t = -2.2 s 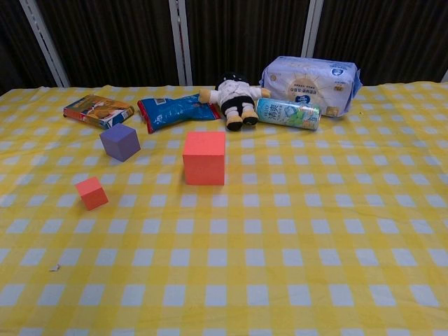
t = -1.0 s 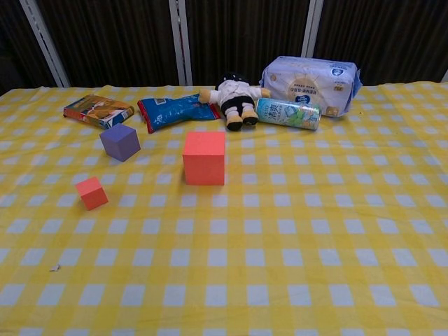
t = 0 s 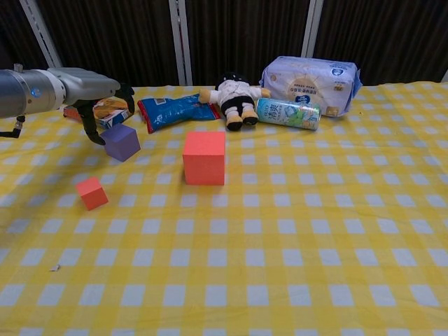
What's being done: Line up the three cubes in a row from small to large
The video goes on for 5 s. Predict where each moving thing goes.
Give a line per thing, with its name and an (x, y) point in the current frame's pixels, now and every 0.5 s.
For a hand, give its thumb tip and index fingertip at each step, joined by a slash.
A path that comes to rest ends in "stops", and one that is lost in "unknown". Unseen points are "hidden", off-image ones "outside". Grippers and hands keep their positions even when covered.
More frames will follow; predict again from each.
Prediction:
purple cube: (120, 142) (120, 143) (135, 144) (138, 146) (147, 153) (159, 159) (167, 161) (171, 161) stops
robot hand: (104, 144)/(132, 113) (109, 150)/(130, 126) (126, 151)/(141, 125) (129, 156)/(141, 127) (139, 163)/(149, 134) (152, 168)/(160, 140) (162, 170)/(169, 141) (165, 170)/(172, 142) (162, 172)/(169, 143) (139, 166)/(153, 147) (139, 177)/(155, 157)

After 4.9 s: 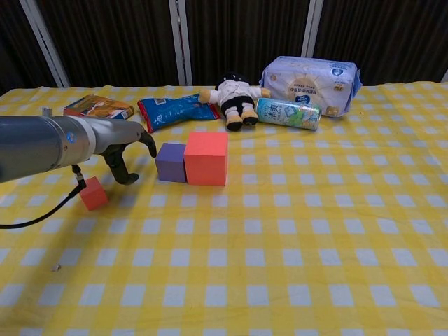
small red cube: (92, 193) (92, 193) (92, 193) (92, 193) (92, 193) (92, 193) (92, 193) (87, 189) (91, 163) (134, 158) (133, 158)
robot hand: (137, 176)/(154, 156) (144, 181)/(159, 159) (124, 178)/(143, 151) (80, 184)/(106, 148) (60, 195)/(95, 162) (71, 197)/(114, 171) (77, 202)/(109, 181) (75, 192)/(97, 179) (83, 167)/(96, 151) (130, 162)/(135, 144) (129, 161)/(134, 144)

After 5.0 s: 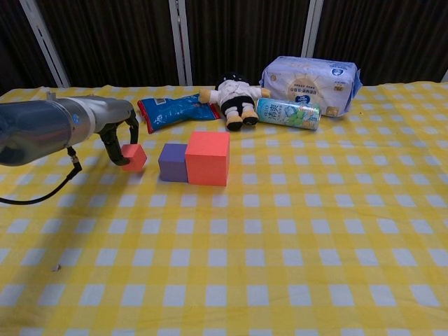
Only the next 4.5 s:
small red cube: (133, 158) (143, 160) (150, 162) (155, 165) stops
robot hand: (129, 161)/(134, 144) (139, 163)/(143, 146) (148, 166)/(153, 148) (153, 170)/(158, 150) (135, 170)/(148, 145) (117, 175)/(133, 156) (130, 182)/(145, 162) (134, 183)/(149, 162) (107, 177)/(125, 157) (9, 163)/(0, 123)

